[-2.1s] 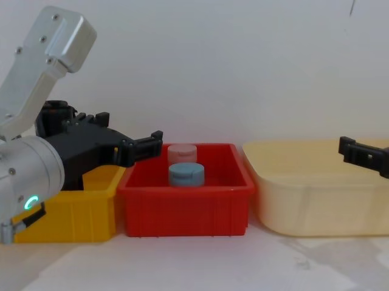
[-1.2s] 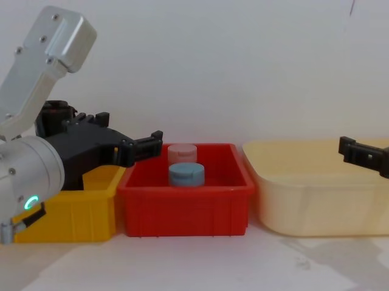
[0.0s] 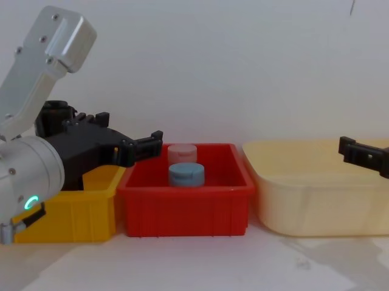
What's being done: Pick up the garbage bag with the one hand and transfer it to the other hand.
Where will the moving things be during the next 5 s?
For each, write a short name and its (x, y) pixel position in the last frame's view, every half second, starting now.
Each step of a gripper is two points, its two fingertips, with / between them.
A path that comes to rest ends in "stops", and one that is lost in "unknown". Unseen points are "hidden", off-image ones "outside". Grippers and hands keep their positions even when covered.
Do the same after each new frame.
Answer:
left gripper: (158, 143)/(103, 122) (158, 143)/(103, 122) (161, 131)/(107, 112) (150, 112)/(91, 96) (131, 105)/(67, 92) (98, 107)/(30, 94) (61, 109)/(3, 98) (39, 110)/(0, 101) (40, 113)/(0, 106) (56, 116)/(2, 111) (63, 117)/(8, 113)
right gripper: (344, 148)/(388, 139) (344, 148)/(388, 139) (342, 139)/(388, 130) (330, 122)/(385, 112) (315, 127)/(370, 116) (291, 125)/(346, 113) (265, 116)/(320, 104) (244, 111)/(299, 98) (226, 115)/(279, 101) (203, 123)/(253, 110) (182, 129)/(225, 117)

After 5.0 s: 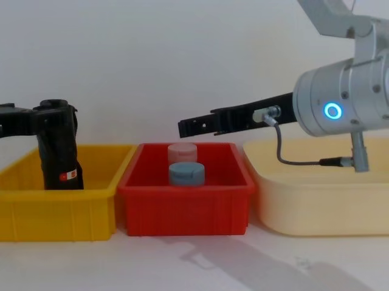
left gripper: (63, 117)/(8, 113) (75, 118)/(21, 116) (77, 129)/(25, 126) (78, 132)/(26, 129) (78, 134)/(26, 131) (78, 136)/(27, 133) (78, 136)/(27, 133) (78, 136)/(27, 133) (76, 136)/(28, 133) (74, 136)/(30, 133) (70, 136)/(32, 133)
right gripper: (182, 129)/(225, 117) (176, 132)/(210, 121) (173, 135)/(204, 124) (170, 141)/(199, 130) (167, 148)/(194, 138) (164, 155)/(190, 146) (168, 167)/(193, 158) (166, 174)/(192, 166) (165, 174)/(191, 166) (165, 173)/(192, 165) (166, 172)/(194, 165)

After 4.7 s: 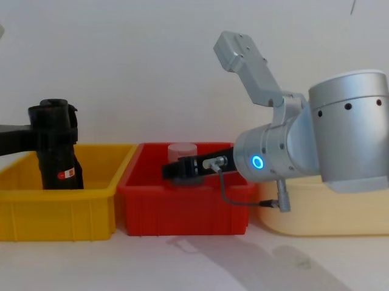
black garbage bag roll: (56, 159) (52, 159) (57, 151) (104, 104) (151, 58) (197, 21) (227, 25) (231, 23) stops
toothpick jar with blue lid: (187, 190) (187, 189) (187, 182) (222, 128) (257, 73) (296, 37) (340, 77) (335, 146) (329, 174) (331, 176) (334, 177)
left gripper: (74, 136)/(31, 133) (67, 136)/(32, 133) (71, 129)/(37, 126) (117, 83)/(86, 81) (163, 37)/(136, 36) (207, 0)/(182, 0) (236, 0)/(213, 0) (239, 0)/(217, 0) stops
right gripper: (165, 172)/(192, 165) (167, 172)/(196, 165) (168, 165)/(196, 158) (204, 106)/(232, 102) (240, 48)/(268, 45) (280, 10)/(307, 8) (320, 50)/(347, 45) (307, 87)/(334, 80) (297, 101)/(324, 94) (271, 76)/(299, 70) (244, 56)/(275, 51)

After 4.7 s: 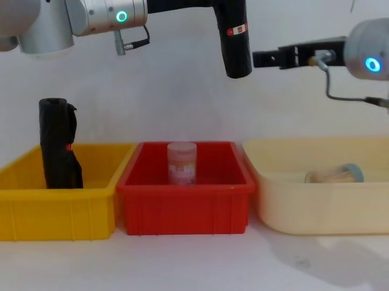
black garbage bag roll: (233, 22) (233, 22) (233, 22) (232, 23) (227, 23) (226, 23) (226, 23) (238, 23) (288, 40) (339, 104) (355, 119)
left gripper: (241, 0)/(219, 0) (241, 0)/(219, 0) (241, 0)/(219, 0) (241, 0)/(219, 0) (240, 0)/(218, 0) (240, 0)/(218, 0) (241, 0)/(216, 0) (243, 0)/(212, 0) stops
right gripper: (256, 59)/(284, 55) (236, 54)/(269, 48) (216, 49)/(255, 42) (201, 44)/(243, 37) (205, 42)/(241, 36) (205, 42)/(239, 36) (206, 41)/(240, 36) (218, 41)/(252, 36) (267, 51)/(302, 47) (314, 84)/(355, 79) (328, 99)/(370, 91)

